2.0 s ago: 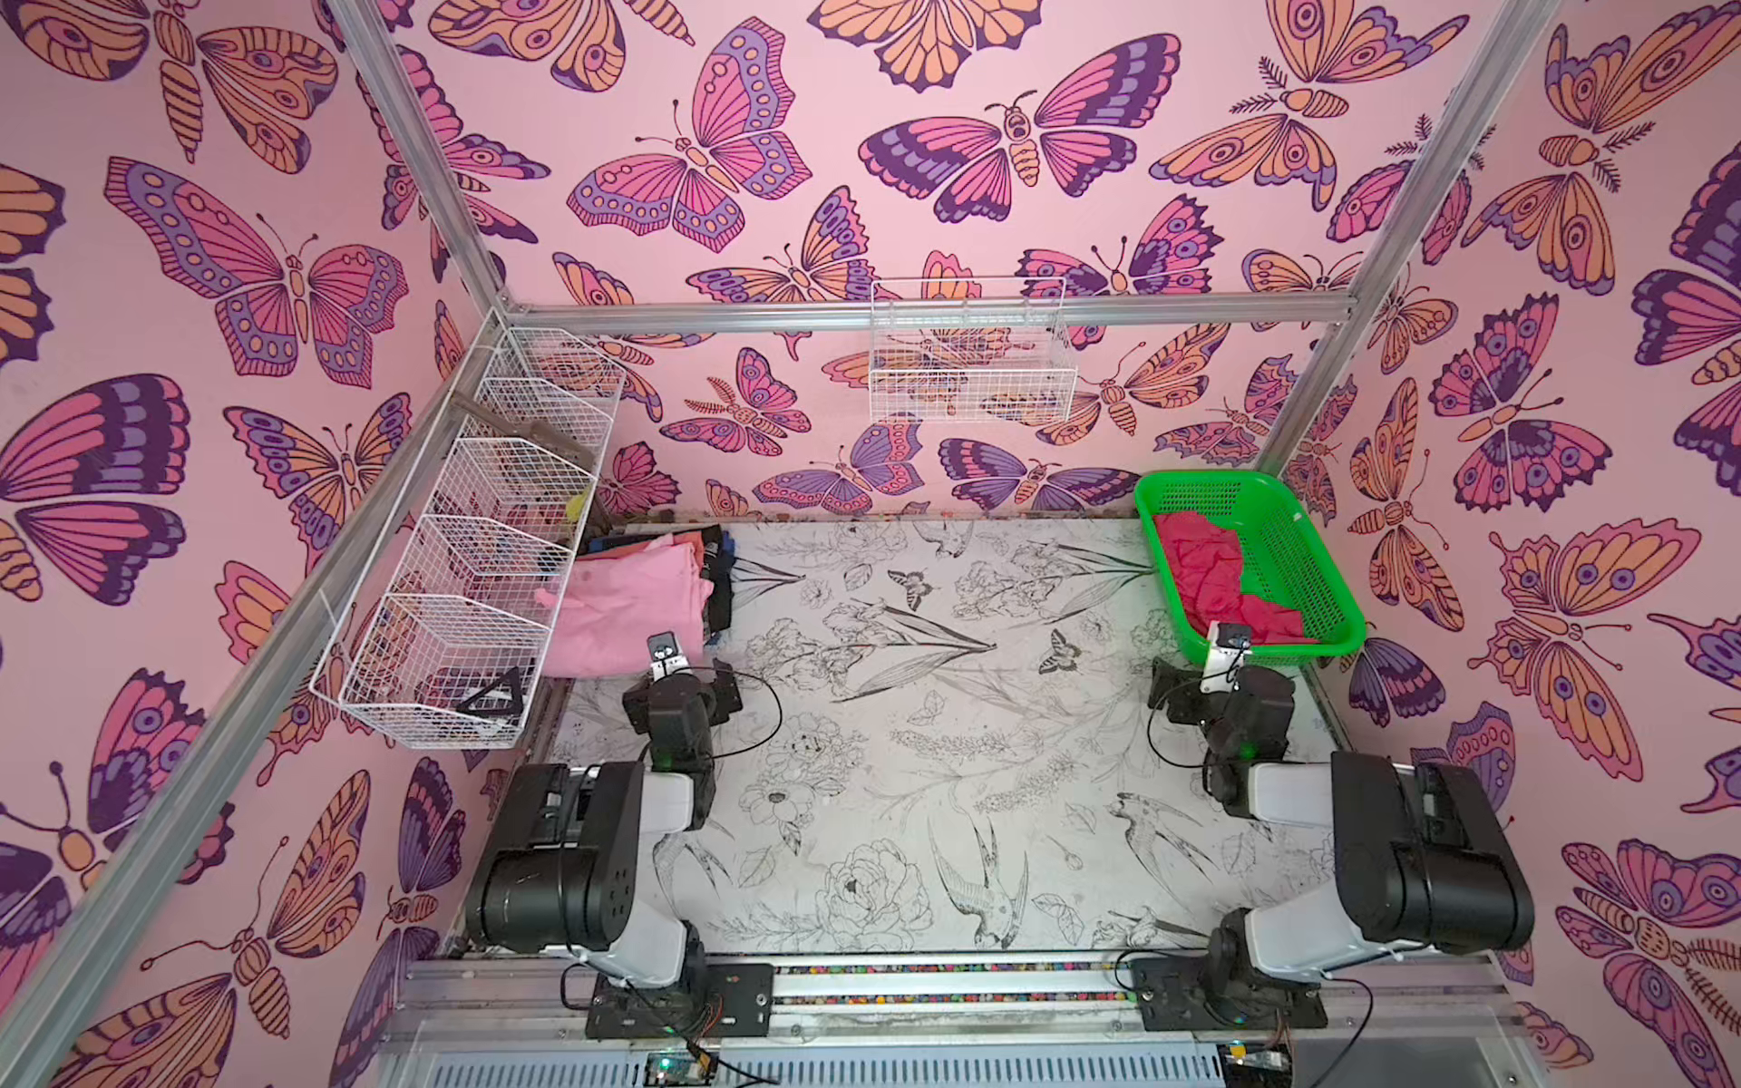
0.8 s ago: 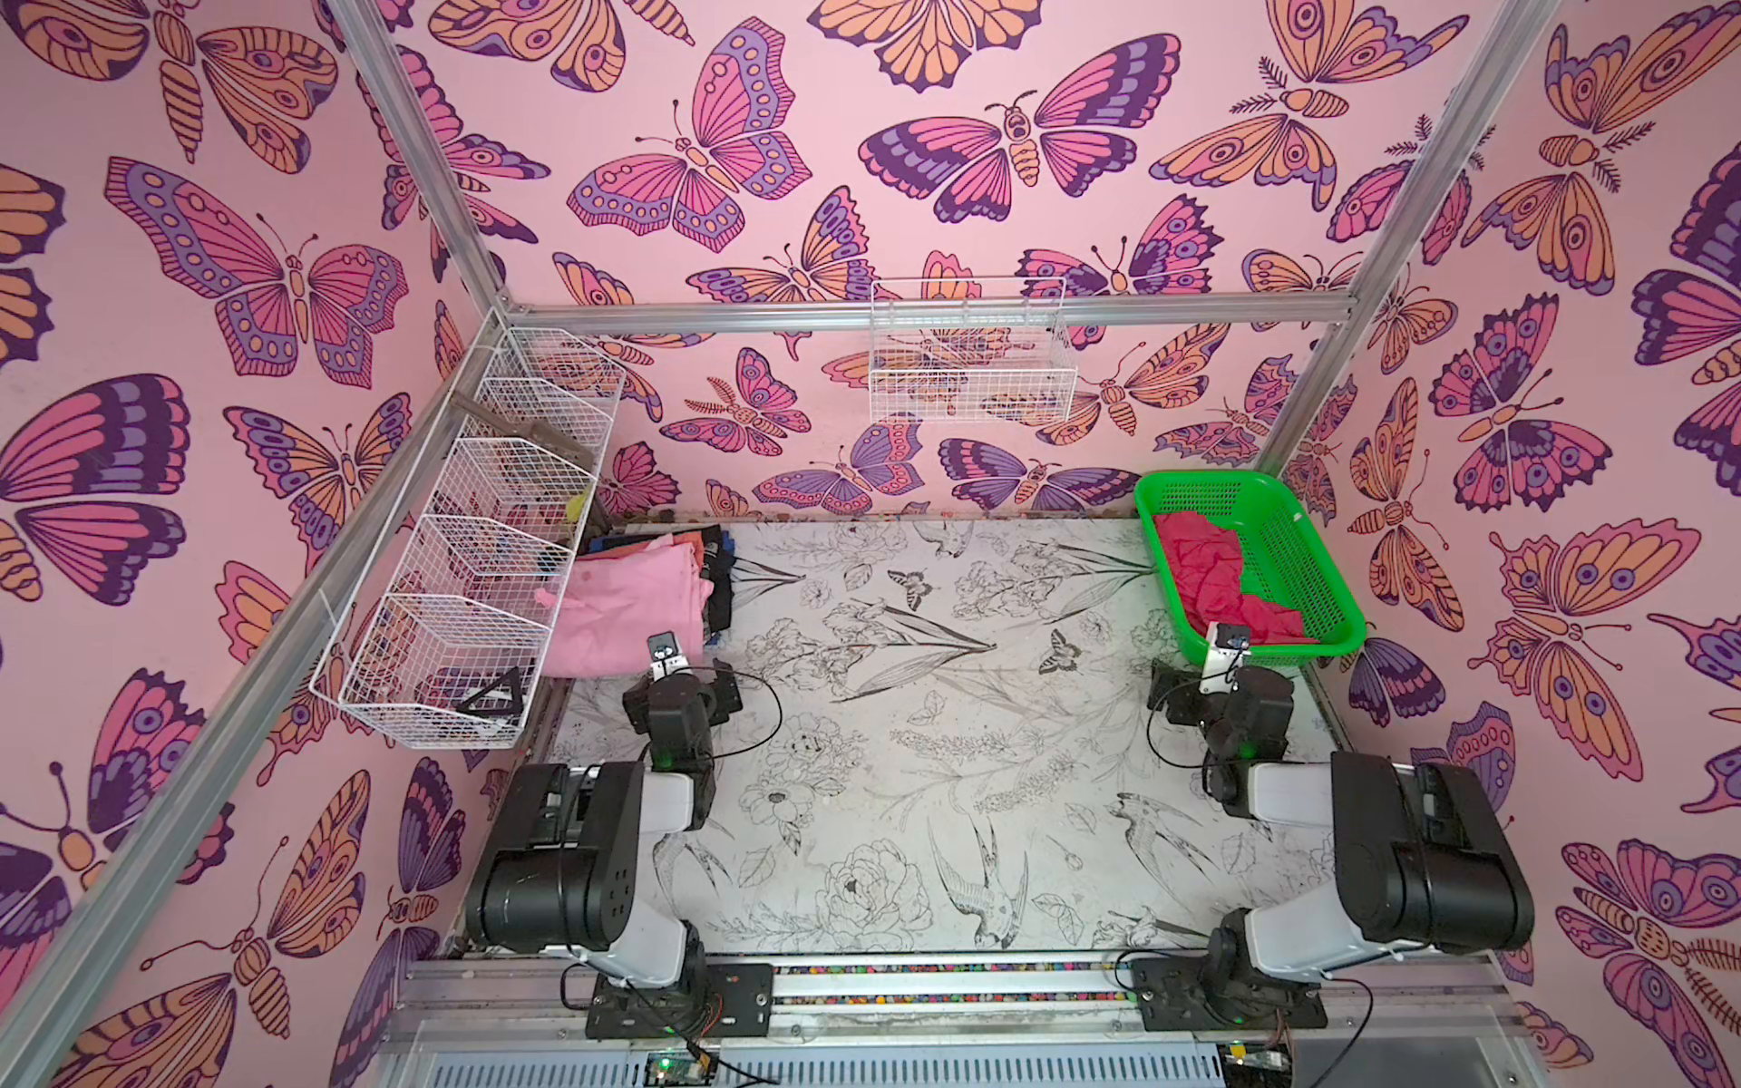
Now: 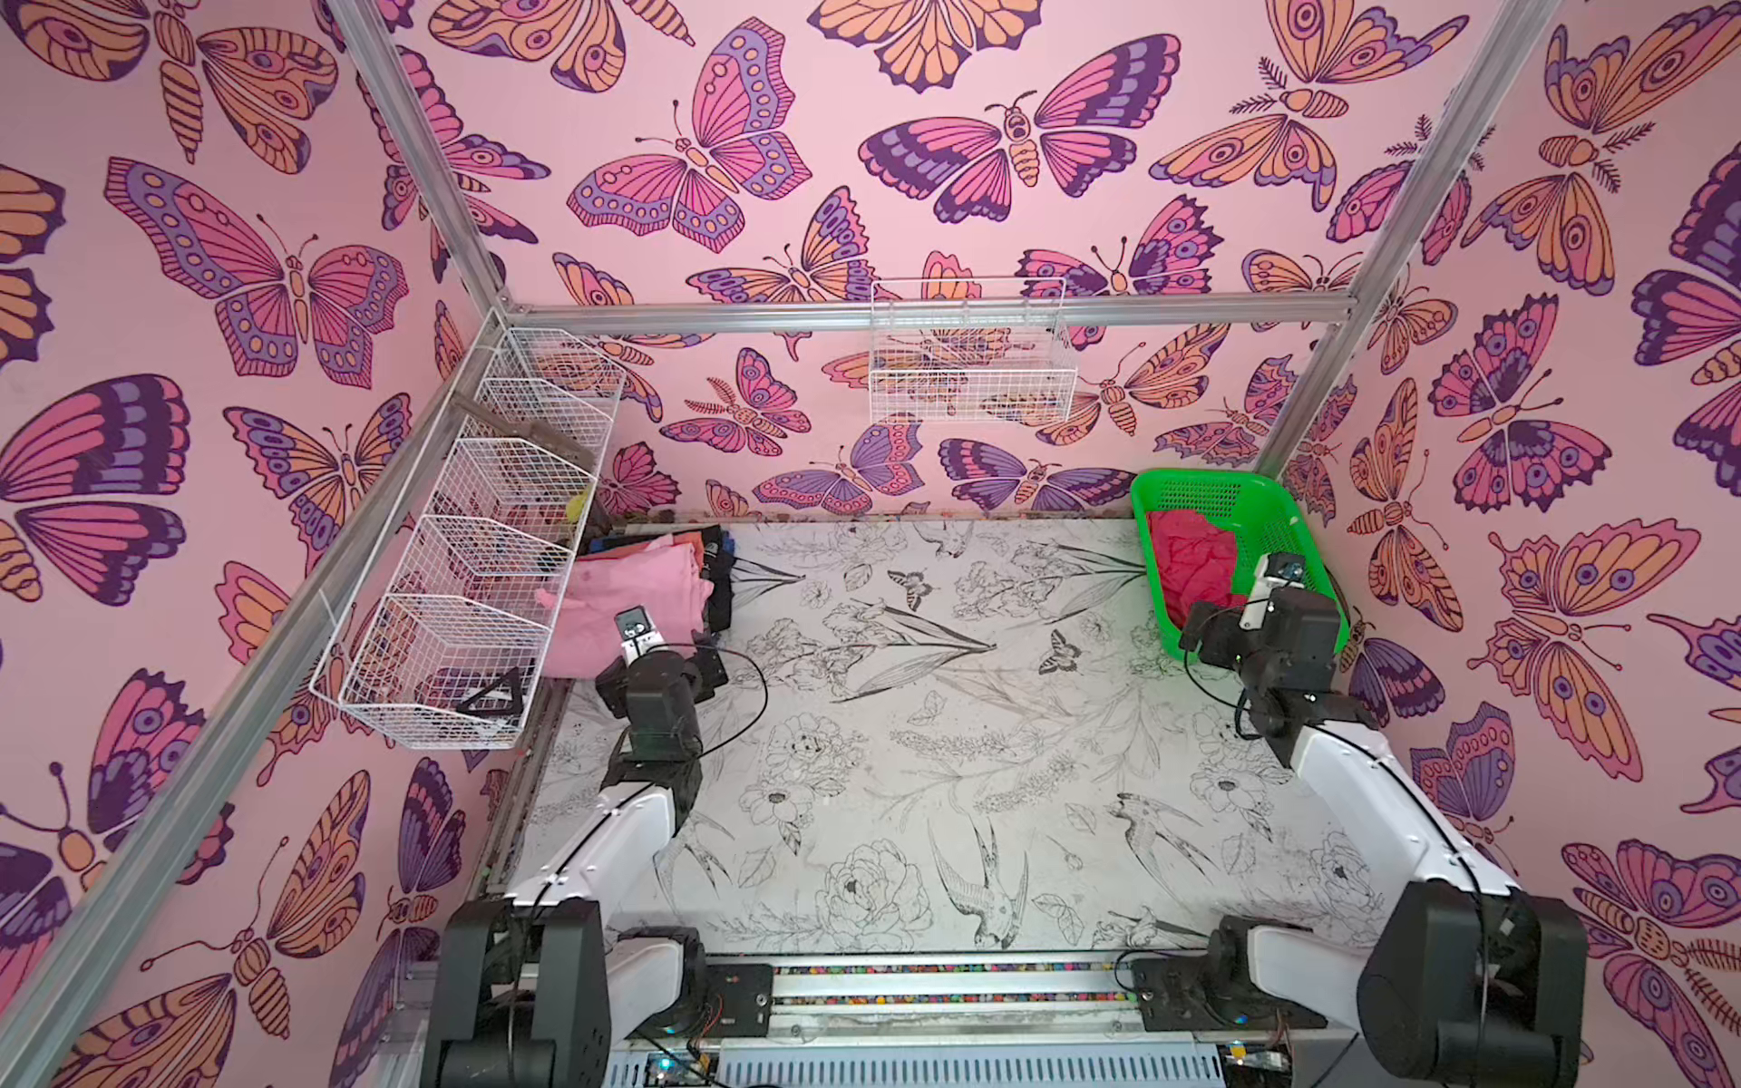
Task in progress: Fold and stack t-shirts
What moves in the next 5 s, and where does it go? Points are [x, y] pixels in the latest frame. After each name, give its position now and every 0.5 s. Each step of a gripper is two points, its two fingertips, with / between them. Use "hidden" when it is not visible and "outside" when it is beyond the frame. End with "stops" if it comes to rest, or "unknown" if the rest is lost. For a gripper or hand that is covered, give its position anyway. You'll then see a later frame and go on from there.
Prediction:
robot's left gripper: [623, 660]/[693, 634] [637, 654]/[707, 629] [648, 654]/[718, 625] [664, 679]/[733, 648] stops
robot's right gripper: [1193, 607]/[1265, 624] [1202, 590]/[1274, 618] [1207, 554]/[1280, 580] [1211, 543]/[1278, 562] [1214, 534]/[1270, 549] [1208, 549]/[1257, 570] [1207, 558]/[1242, 587] [1188, 575]/[1223, 611] [1194, 597]/[1197, 600] [1197, 589]/[1200, 592] [1229, 533]/[1232, 536]

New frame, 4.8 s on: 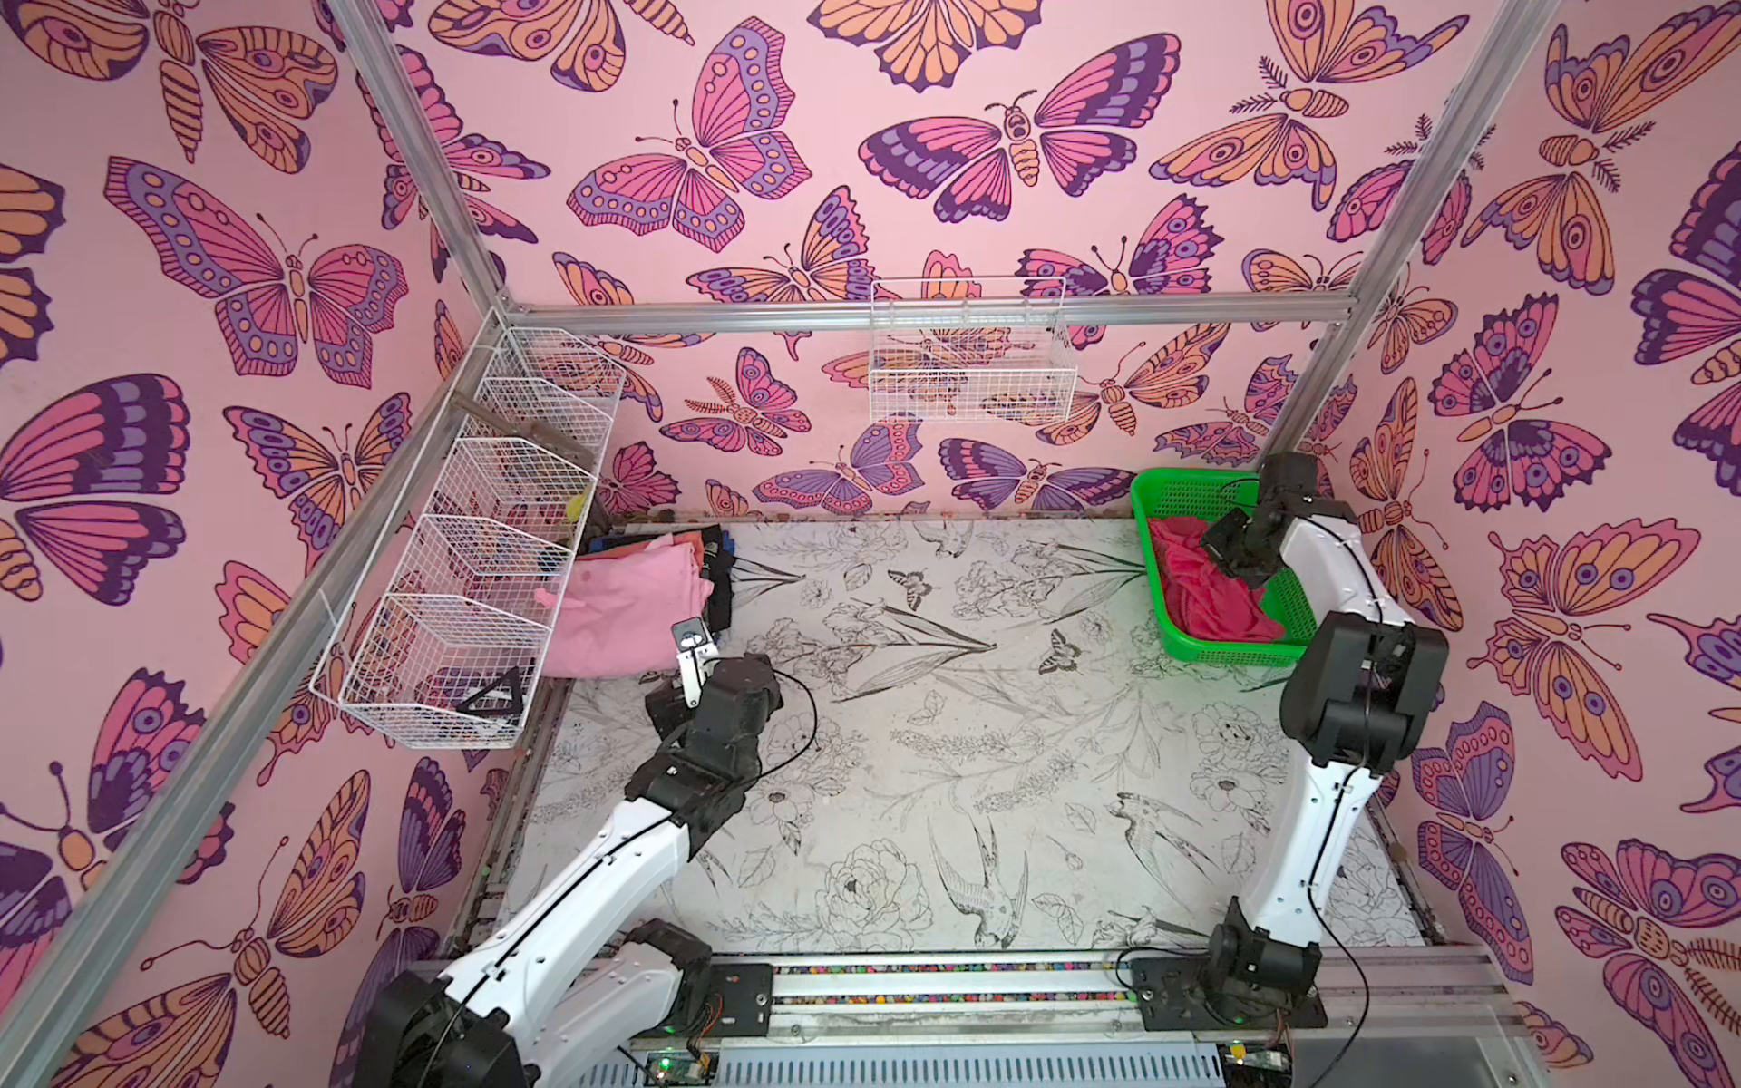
crimson t-shirt: [1208, 579] [1224, 561] [1179, 516] [1065, 630] [1023, 678] [1002, 699] [982, 721] stops
robot's left gripper: [671, 683]/[745, 657] [668, 687]/[742, 661] [668, 690]/[742, 663] [676, 679]/[750, 649] [703, 667]/[773, 641] [747, 657]/[810, 635] [759, 657]/[820, 635] [765, 665]/[828, 644] [805, 649]/[869, 634] [887, 661]/[951, 657] [938, 660]/[1005, 658]
robot's right gripper: [1212, 557]/[1215, 559] [1257, 511]/[1260, 514] [1228, 444]/[1232, 445] [1091, 574]/[1095, 574] [991, 626]/[995, 626] [991, 650]/[994, 649] [980, 642]/[1037, 635] [1001, 716]/[1056, 715] [1004, 713]/[1056, 716] [1107, 700]/[1162, 714] [1127, 701]/[1182, 716]

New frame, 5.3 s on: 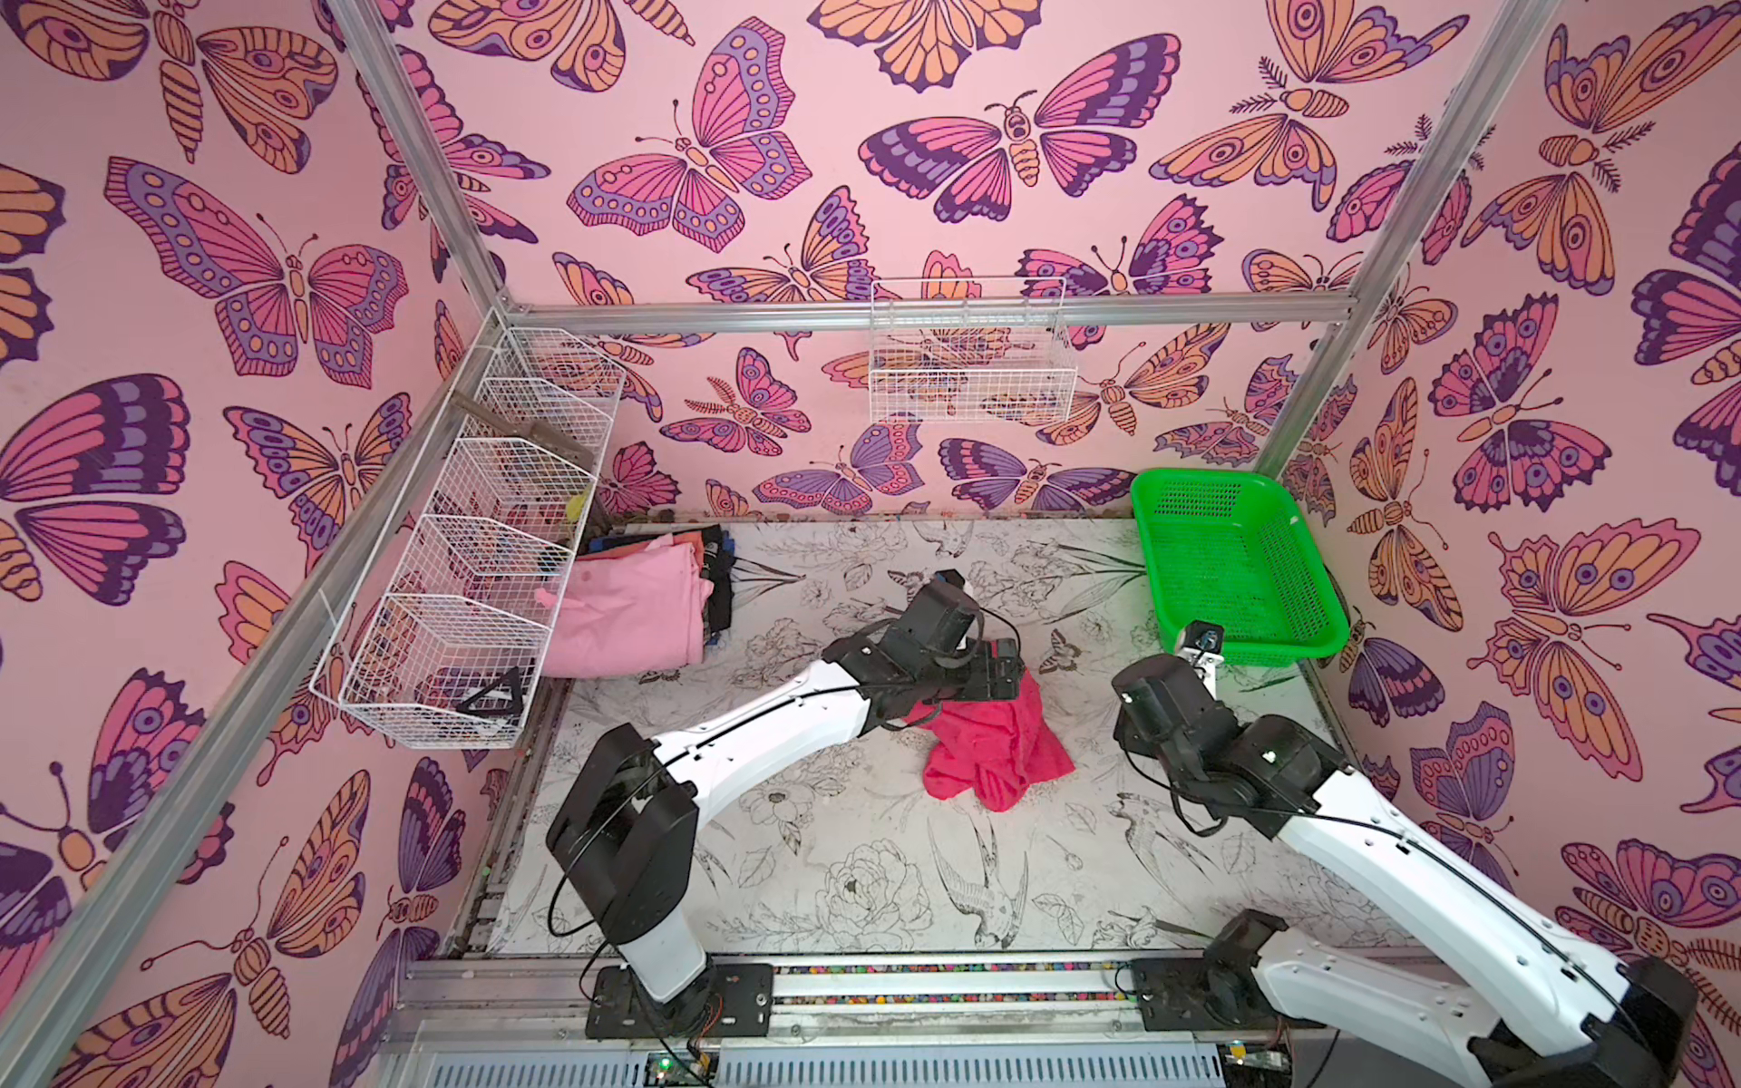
crimson t-shirt: [982, 721] [982, 721] [982, 721] [984, 723] [996, 704] [963, 669] [930, 654] [912, 660] [900, 680] [898, 704] [881, 709]
robot's left gripper: [955, 671]/[1022, 668] [972, 680]/[1038, 676] [999, 681]/[1053, 677] [1022, 682]/[1024, 682] [1020, 587]/[1022, 587] [959, 524]/[962, 524] [911, 473]/[914, 473] [871, 483]/[874, 483] [813, 552]/[816, 553] [774, 645]/[776, 645] [715, 655]/[718, 654]
robot's right gripper: [1132, 700]/[1185, 714] [1195, 696]/[1252, 717] [1199, 698]/[1254, 718] [1197, 700]/[1243, 716] [1157, 715]/[1204, 730] [1128, 727]/[1176, 741] [1079, 744]/[1127, 753] [1034, 724]/[1079, 728] [997, 689]/[1041, 690] [988, 684]/[1031, 684] [980, 724]/[1022, 721]

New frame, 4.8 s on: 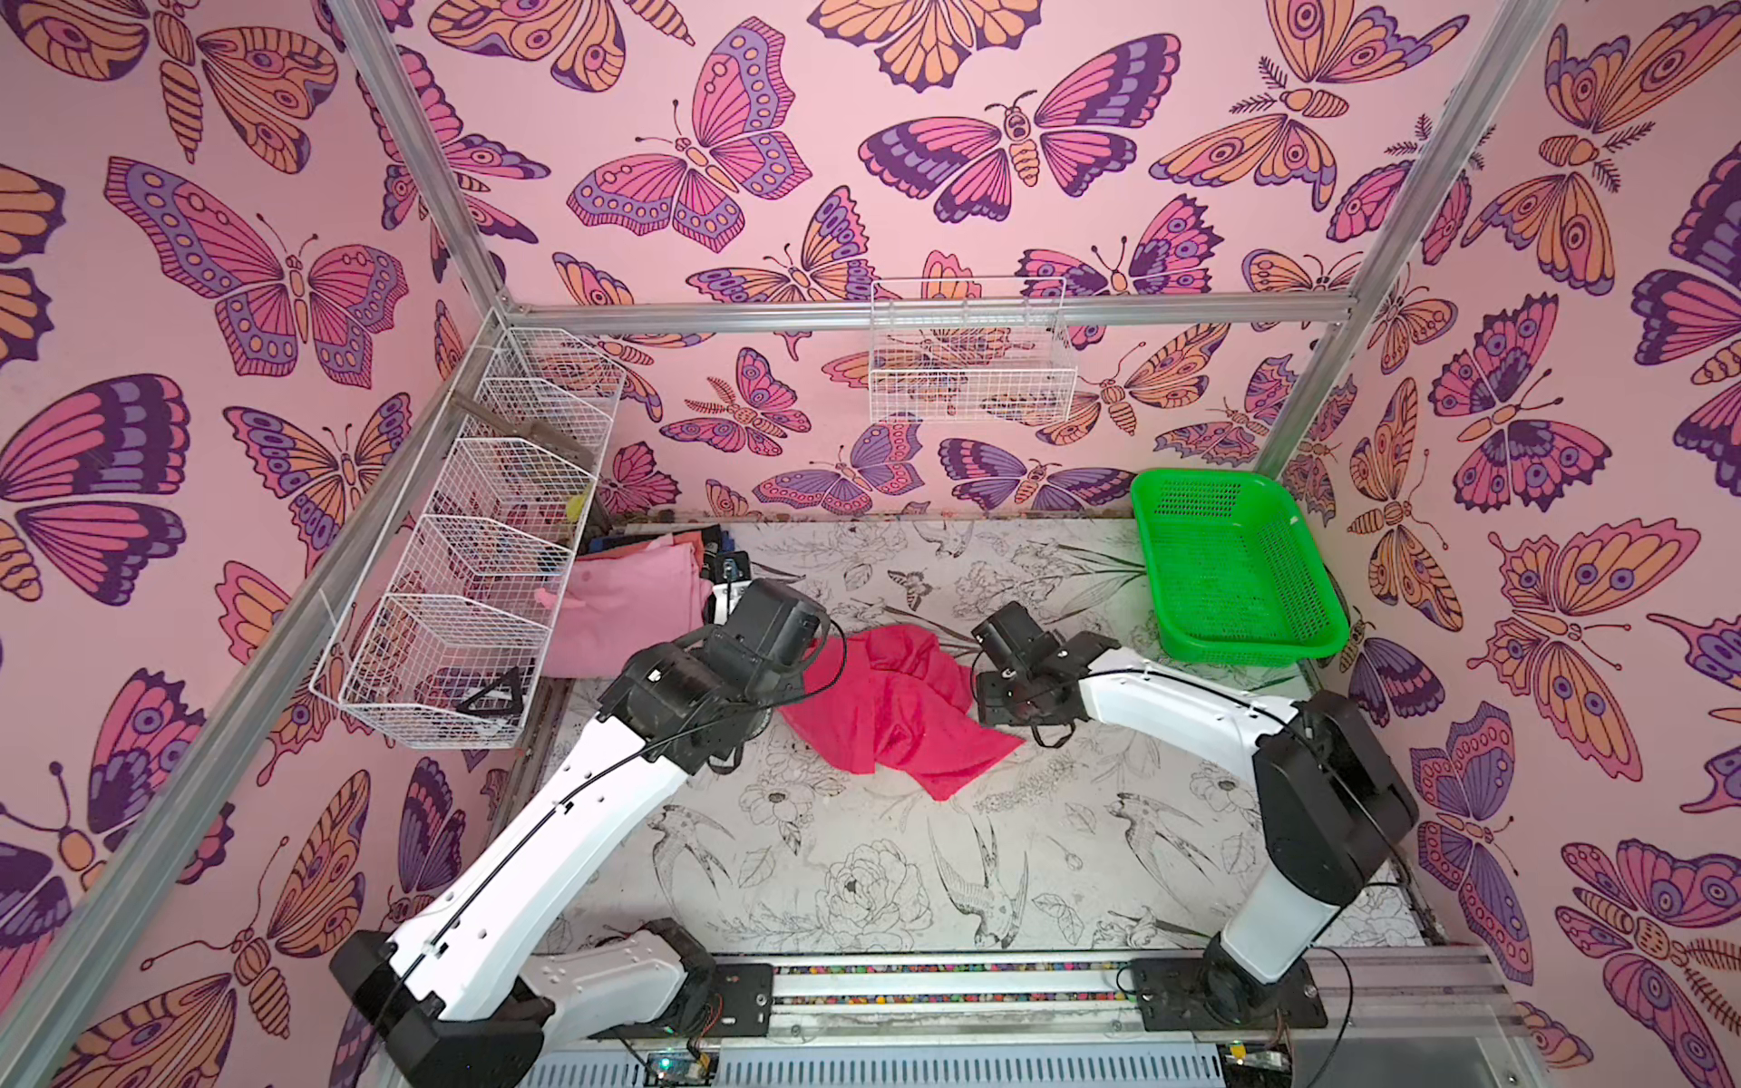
crimson t-shirt: [895, 704] [860, 716] [846, 722] [846, 723] [851, 701] [857, 672] [868, 651] [892, 636] [976, 645] [960, 673] [944, 661]
robot's left gripper: [752, 655]/[755, 654] [666, 683]/[669, 682] [682, 696]/[685, 695] [688, 693]/[691, 691] [691, 693]/[694, 691] [704, 621]/[707, 620] [696, 567]/[699, 566] [700, 527]/[703, 526] [708, 567]/[711, 566] [736, 562]/[739, 562] [796, 404]/[799, 404]
robot's right gripper: [984, 706]/[1026, 705] [986, 752]/[1027, 747] [971, 732]/[1013, 727] [962, 735]/[998, 730] [980, 728]/[982, 728] [1034, 612]/[1037, 612] [1095, 580]/[1097, 580] [1151, 563]/[1154, 563] [1298, 561]/[1301, 561] [1263, 546]/[1266, 546] [1177, 448]/[1179, 448]

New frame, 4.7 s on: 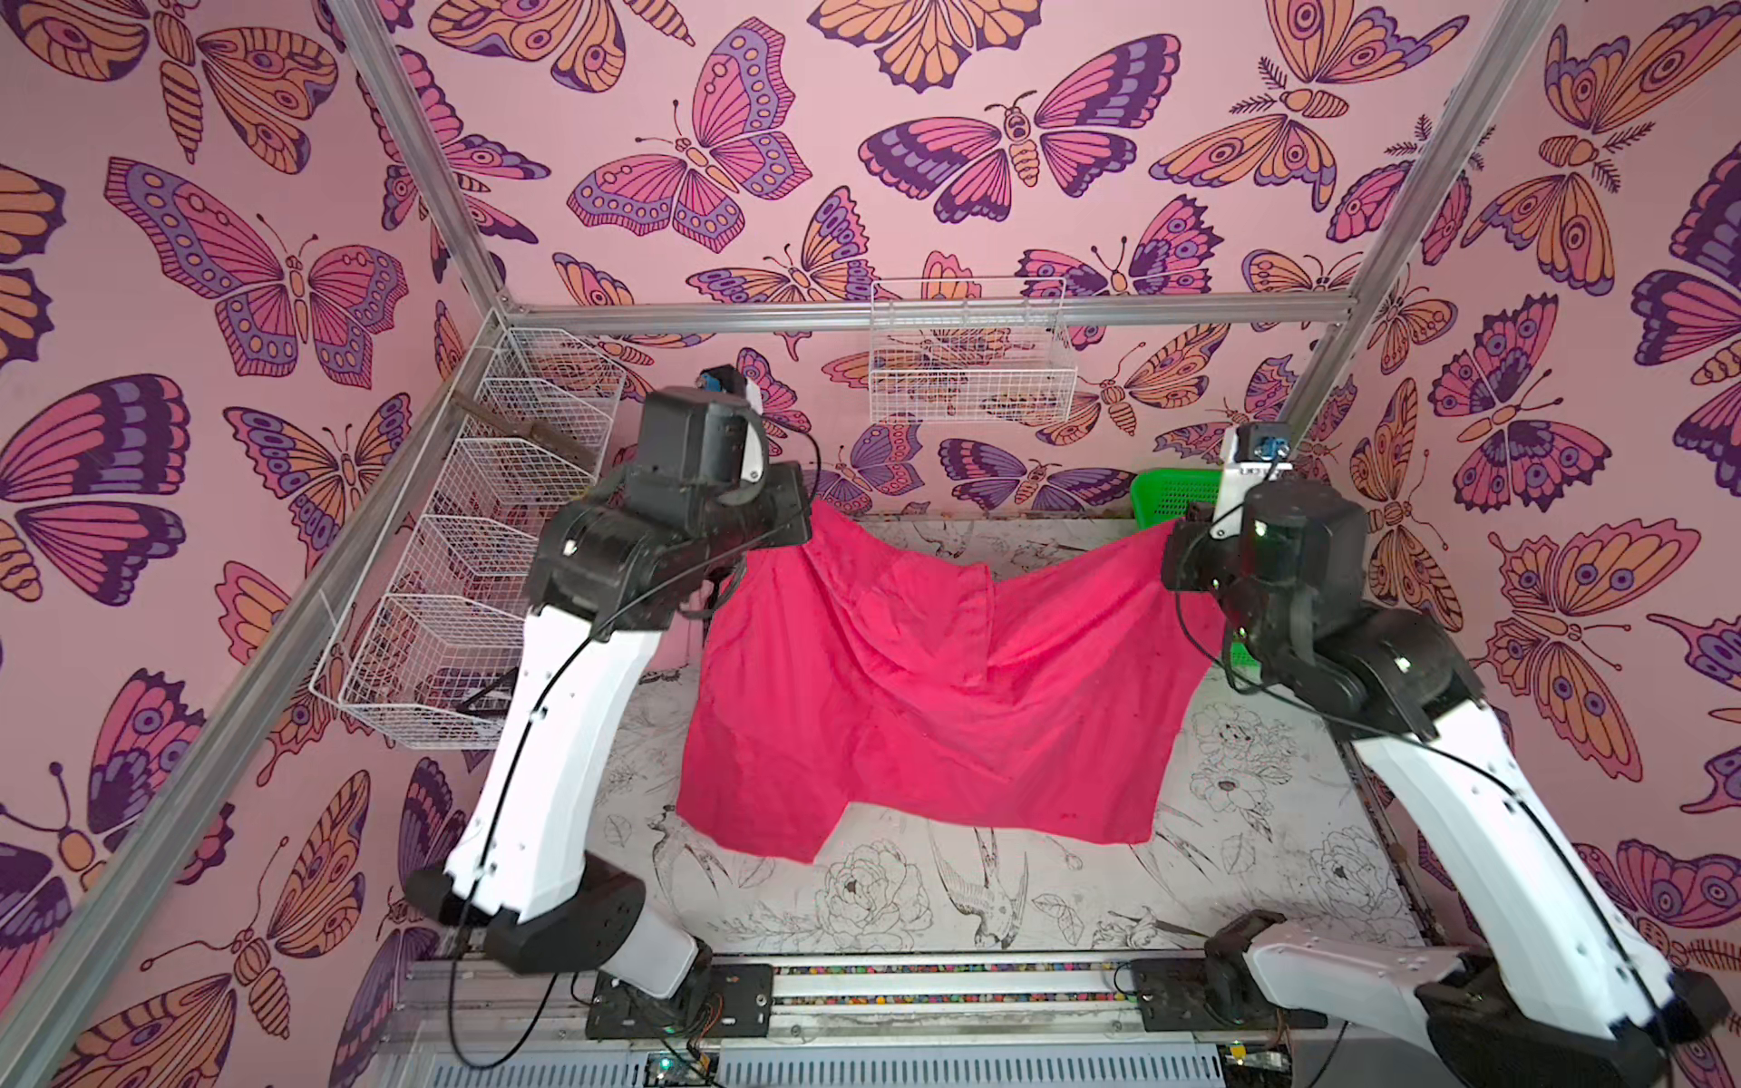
crimson t-shirt: [939, 688] [950, 636] [951, 620] [945, 670] stops
robot's left gripper: [792, 493]/[795, 493] [793, 414]/[795, 413] [787, 640]/[789, 640] [774, 728]/[776, 727] [761, 754]/[773, 747] [764, 769]/[788, 755] [928, 741]/[953, 739] [942, 776]/[967, 778] [937, 799]/[956, 803] [941, 800]/[942, 800] [937, 801]/[938, 801]
robot's right gripper: [1191, 507]/[1193, 507] [1181, 412]/[1183, 412] [1141, 615]/[1143, 615] [1138, 666]/[1182, 673] [1134, 686]/[1183, 694] [1125, 697]/[1175, 705] [1139, 700]/[1192, 709] [1154, 678]/[1211, 689] [1146, 659]/[1203, 668] [1150, 661]/[1206, 669] [1129, 688]/[1181, 693]

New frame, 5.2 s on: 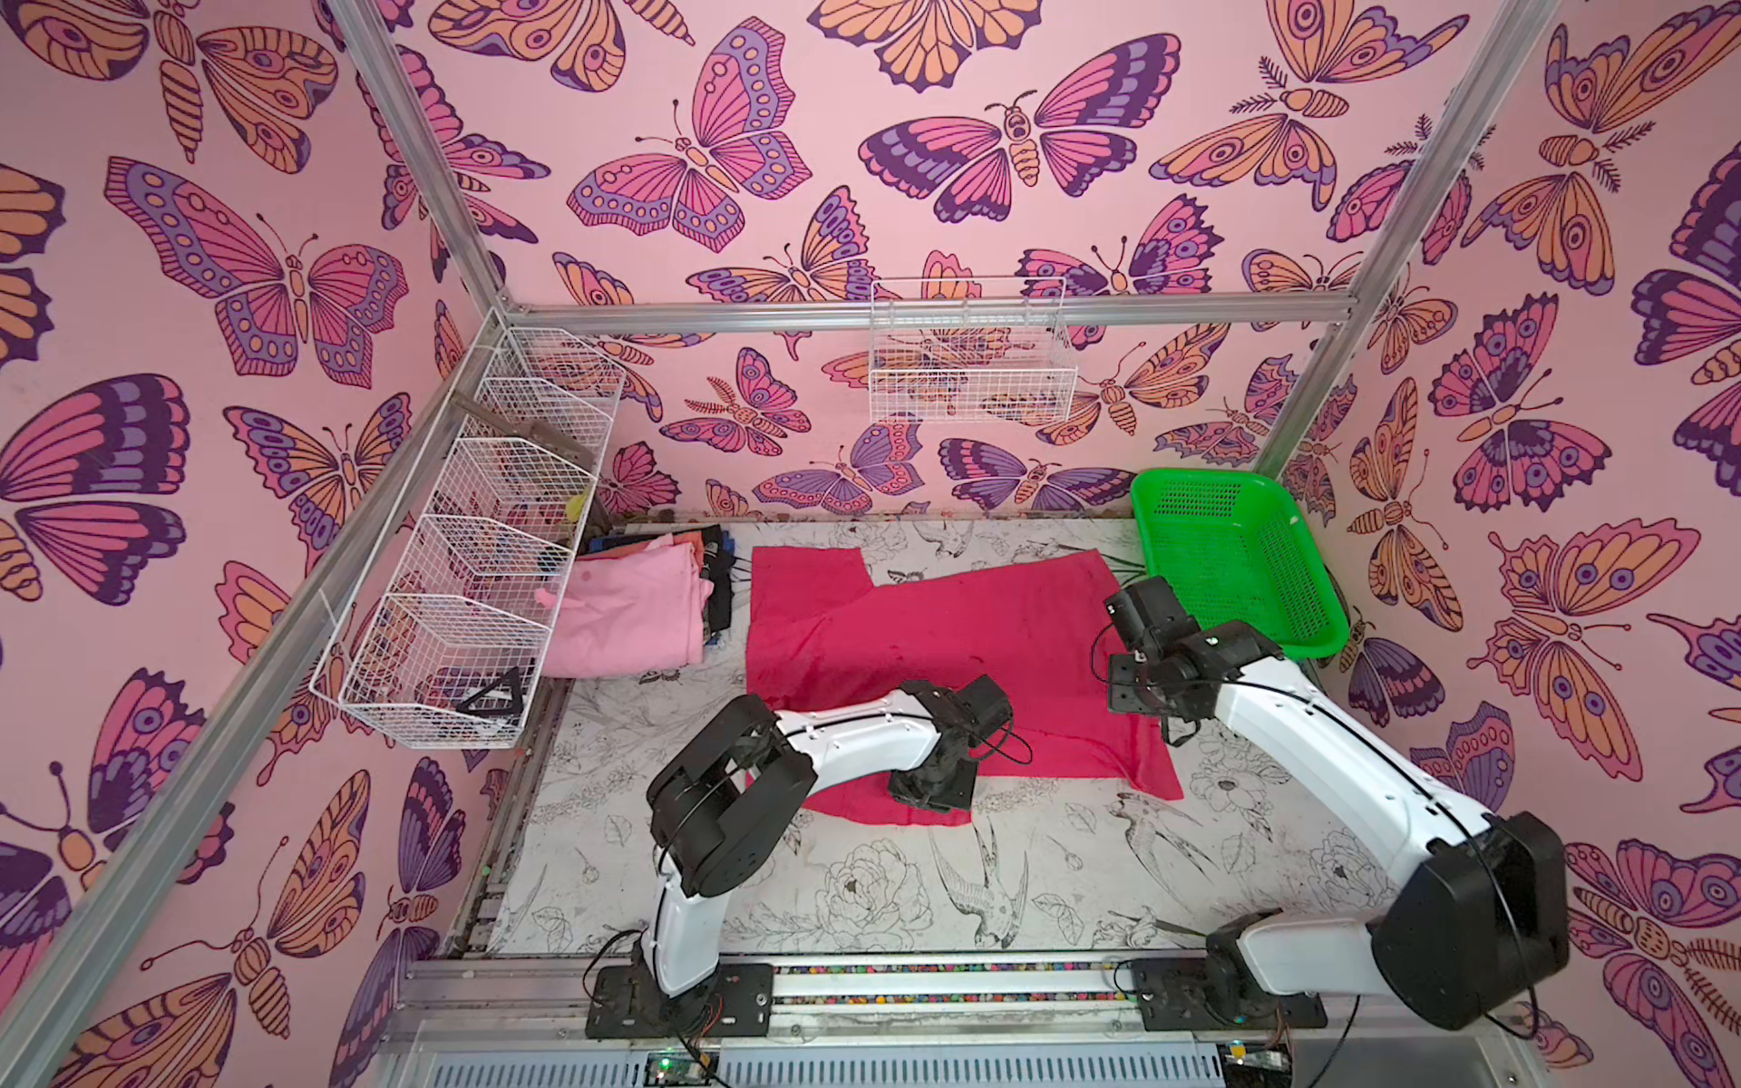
robot's left gripper: [932, 801]/[938, 803] [924, 802]/[936, 804] [927, 804]/[928, 804] [927, 803]/[928, 804] [912, 812]/[913, 812] [899, 813]/[906, 815] [887, 814]/[912, 822] [901, 823]/[902, 823] [892, 818]/[893, 819] [836, 886]/[837, 886] [821, 926]/[822, 926]
robot's right gripper: [1120, 689]/[1170, 693] [1127, 701]/[1133, 701] [1122, 724]/[1123, 724] [1116, 747]/[1118, 747] stops

